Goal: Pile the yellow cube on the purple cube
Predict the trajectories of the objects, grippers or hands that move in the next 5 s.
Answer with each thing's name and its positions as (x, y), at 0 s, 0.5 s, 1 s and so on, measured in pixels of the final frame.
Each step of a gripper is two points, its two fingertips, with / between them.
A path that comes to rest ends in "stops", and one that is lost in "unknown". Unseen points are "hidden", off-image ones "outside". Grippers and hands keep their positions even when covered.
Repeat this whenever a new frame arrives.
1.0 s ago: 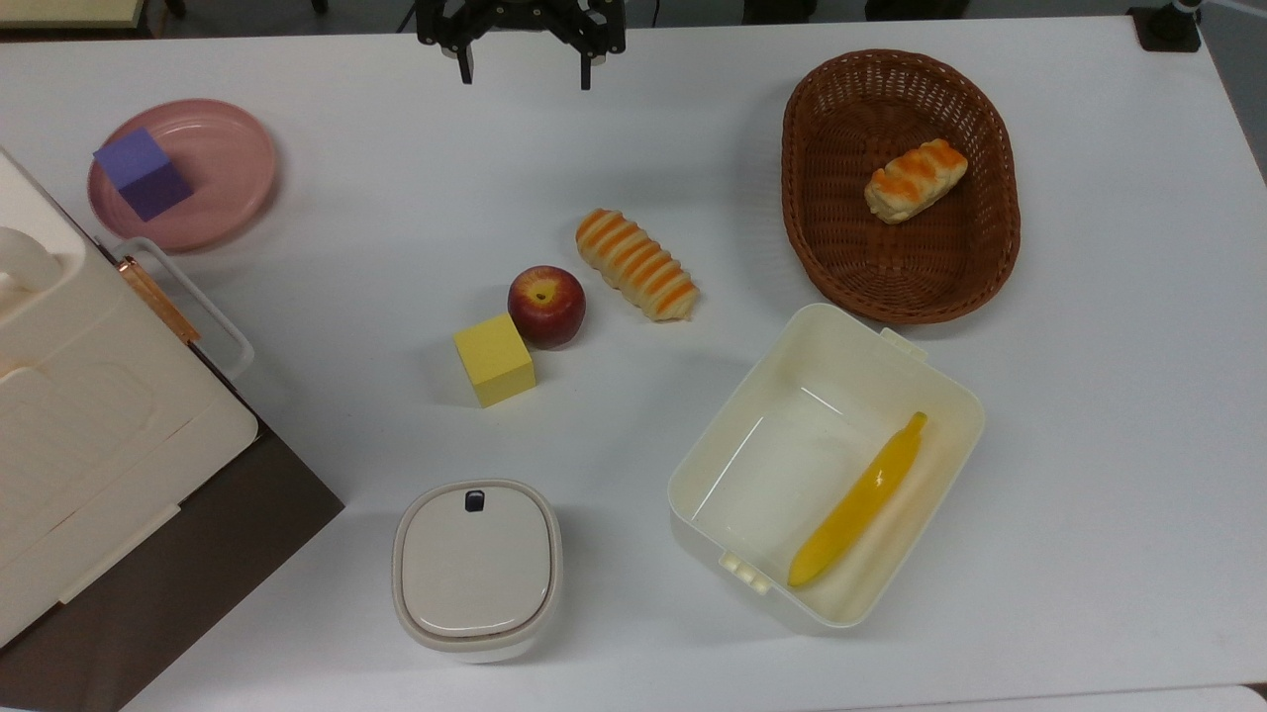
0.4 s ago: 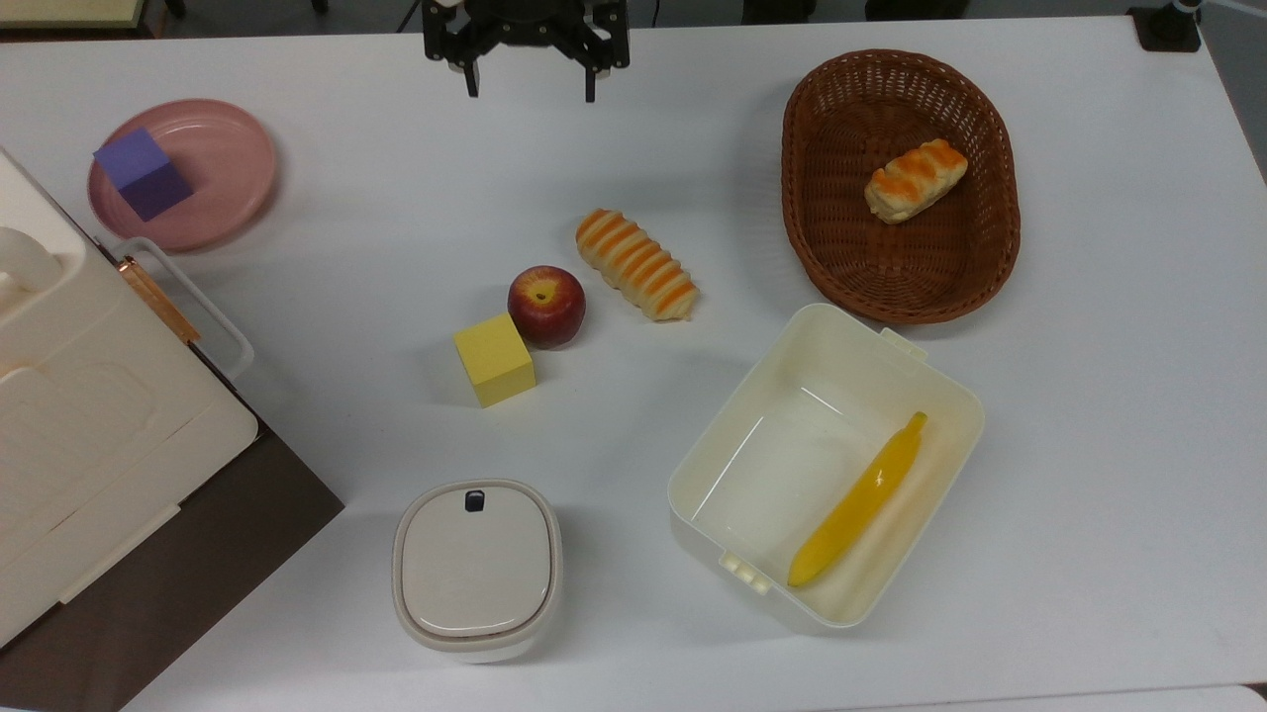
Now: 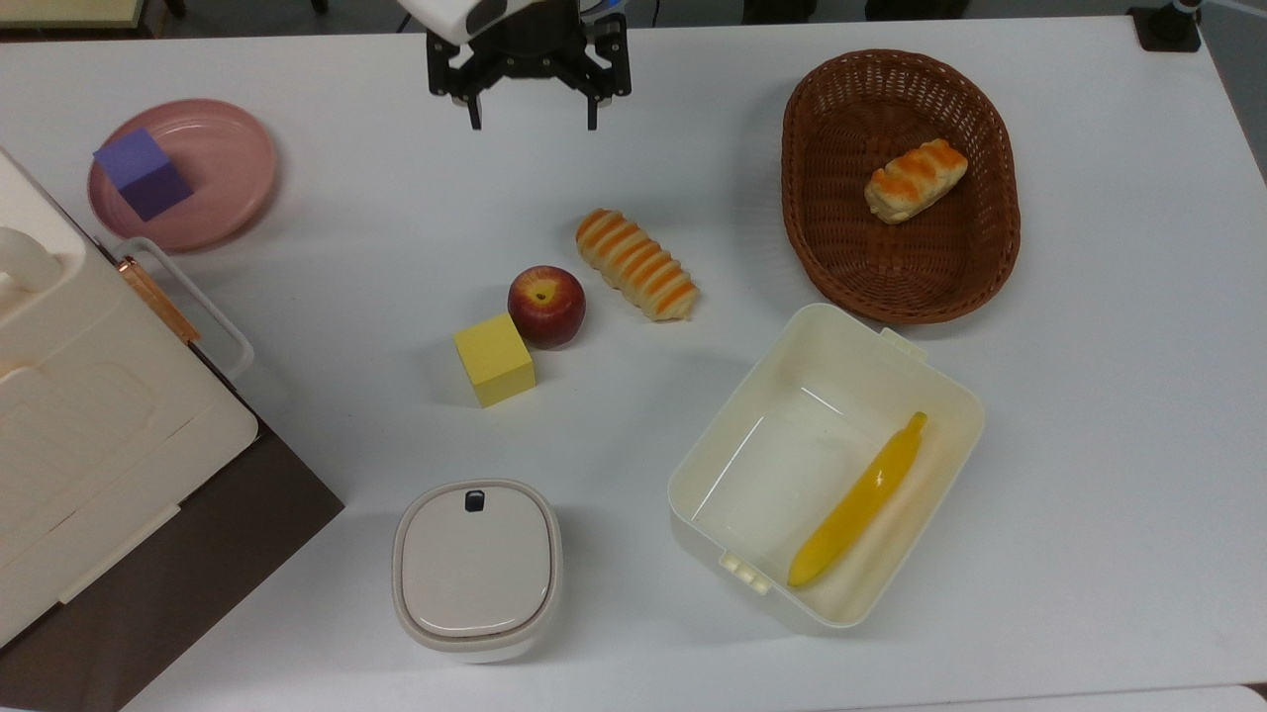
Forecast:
yellow cube: (495, 360) (495, 360) (495, 360) (495, 360) (497, 362) (489, 366) (491, 365) (488, 358) (410, 307) (245, 184) (130, 100)
gripper: (481, 120)/(586, 120) (473, 197)/(573, 184) (446, 284)/(538, 265) (462, 347)/(549, 328) (462, 366)/(548, 347) (433, 368)/(523, 351) (443, 371)/(530, 354) (463, 376)/(527, 363) (384, 318)/(439, 307) (213, 190)/(273, 178) (109, 114)/(169, 102)

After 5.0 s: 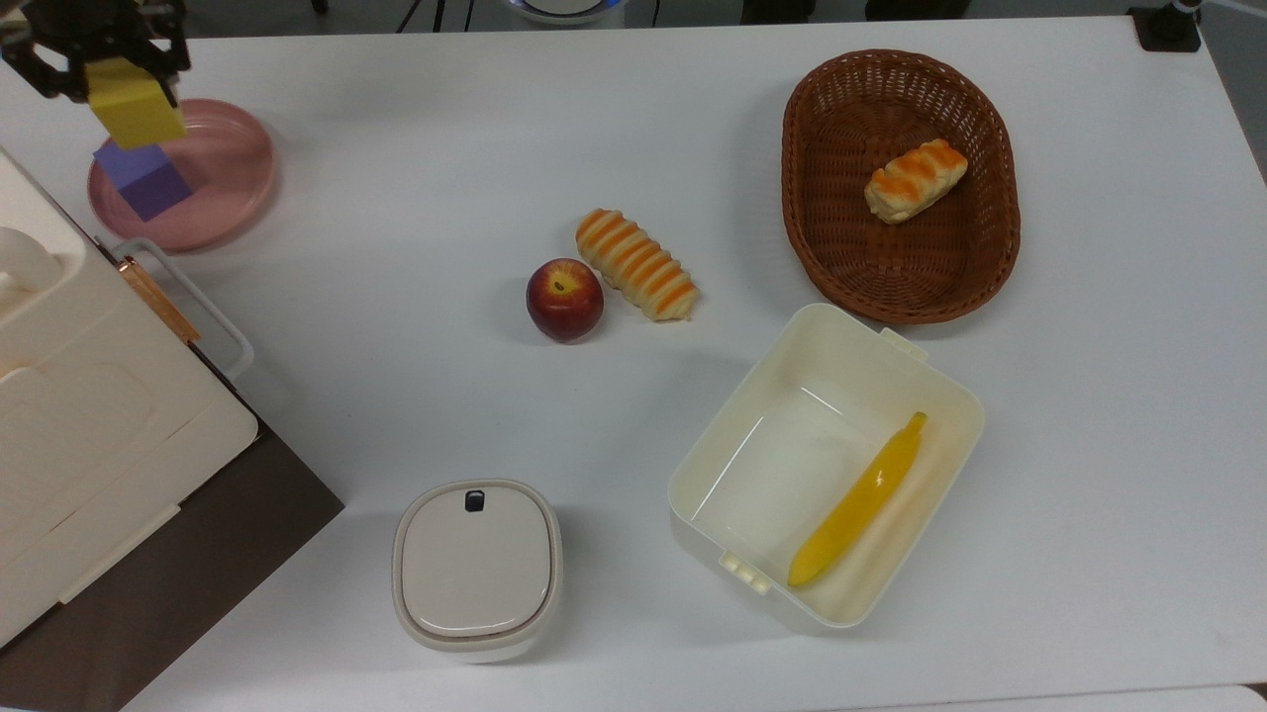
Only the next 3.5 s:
yellow cube: (133, 101) (97, 85) (94, 122) (104, 140) stops
gripper: (112, 116)/(172, 104) (78, 100)/(136, 88) (72, 137)/(129, 126) (51, 138)/(143, 121) (46, 139)/(140, 122) (82, 119)/(183, 105) (253, 160)/(356, 161) (412, 126)/(518, 131)

